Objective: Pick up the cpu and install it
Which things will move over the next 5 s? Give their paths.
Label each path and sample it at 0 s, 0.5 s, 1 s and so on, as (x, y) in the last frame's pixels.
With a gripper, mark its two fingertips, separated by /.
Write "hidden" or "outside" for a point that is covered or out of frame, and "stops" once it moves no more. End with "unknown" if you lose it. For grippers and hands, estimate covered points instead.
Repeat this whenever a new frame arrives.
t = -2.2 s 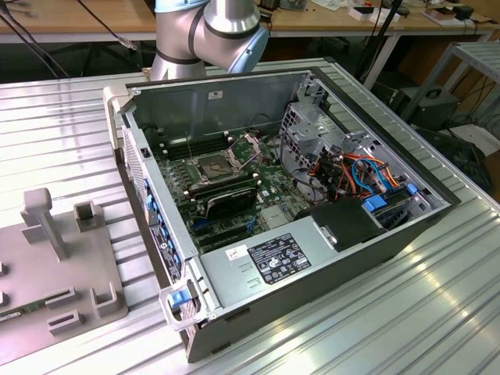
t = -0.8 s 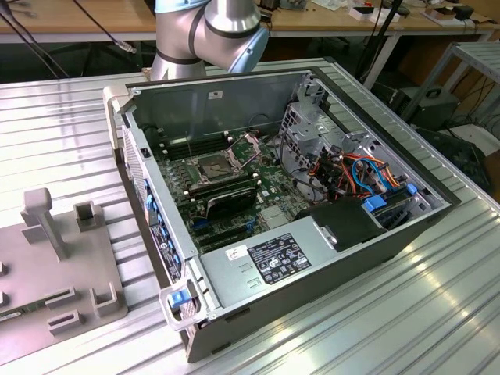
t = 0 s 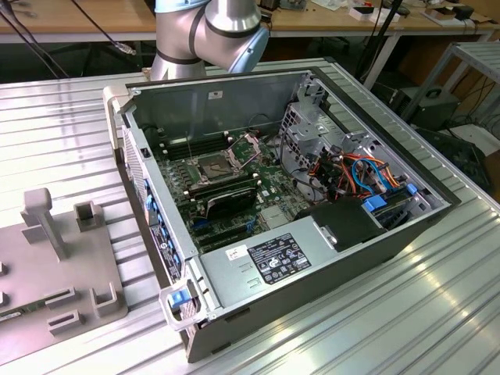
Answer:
silver square CPU: hidden hidden hidden hidden hidden hidden hidden (0, 150) (8, 148) (17, 146) (28, 144)
gripper: outside outside outside outside outside outside outside (23, 153)/outside (34, 151)/outside (45, 149)/outside (55, 147)/(0, 154)

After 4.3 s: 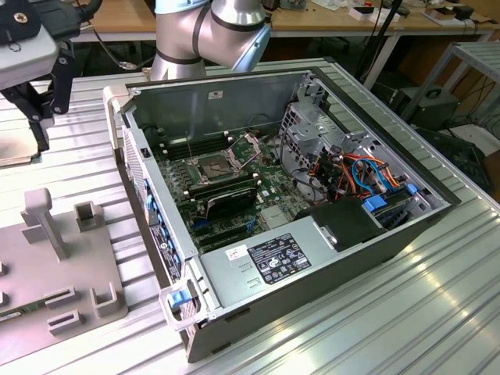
silver square CPU: (12, 147) (24, 145) (35, 143) (46, 142) (57, 140) (68, 138) (79, 137) (91, 135) (103, 134) (115, 132) (128, 129)
gripper: (41, 149)/outside (51, 148)/outside (60, 146)/(7, 153) (71, 144)/(19, 151) (84, 142)/(33, 148) (94, 140)/(44, 146) (104, 138)/(56, 144) (115, 136)/(69, 142) (124, 135)/(78, 141) (134, 133)/(89, 139) (148, 131)/(105, 136)

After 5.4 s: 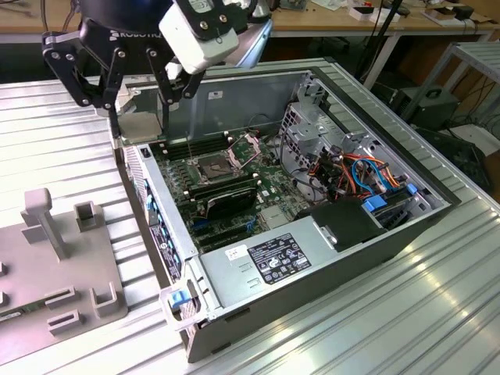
silver square CPU: (140, 127) (154, 125) (173, 123) (190, 121) (203, 119) (212, 119) (220, 122) (225, 126) (227, 132) (231, 137) (234, 140)
gripper: (160, 129)/(119, 134) (173, 127)/(133, 132) (193, 124)/(155, 128) (205, 122)/(168, 126) (218, 120)/(183, 124) (230, 119)/(196, 123) (236, 120)/(203, 124) (239, 126)/(207, 130) (241, 131)/(210, 135) (244, 136)/(214, 141) (246, 139)/(217, 144)

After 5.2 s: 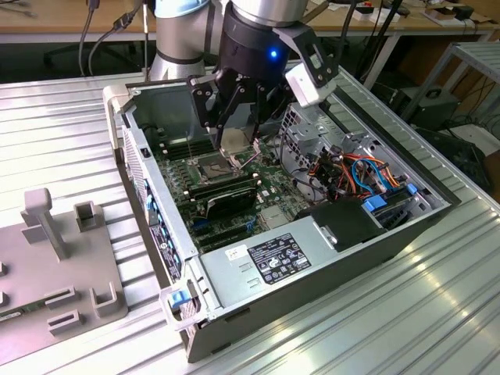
silver square CPU: (235, 141) (240, 143) (244, 144) (247, 145) (247, 145) (245, 143) (242, 140) (237, 135) (231, 131) (228, 131) (227, 131)
gripper: (247, 140)/(218, 145) (250, 142)/(221, 147) (254, 144)/(226, 149) (258, 144)/(230, 149) (258, 144)/(230, 149) (257, 143)/(230, 148) (253, 140)/(226, 144) (249, 135)/(223, 140) (244, 130)/(218, 134) (240, 130)/(214, 133) (237, 129)/(212, 133)

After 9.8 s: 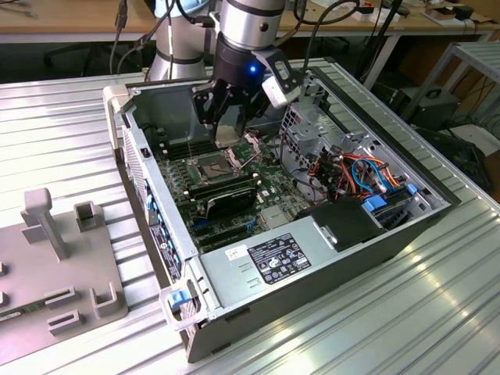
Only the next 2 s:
gripper: (238, 133)/(214, 137) (238, 137)/(215, 141) (237, 140)/(214, 144) (235, 143)/(213, 146) (233, 142)/(211, 146)

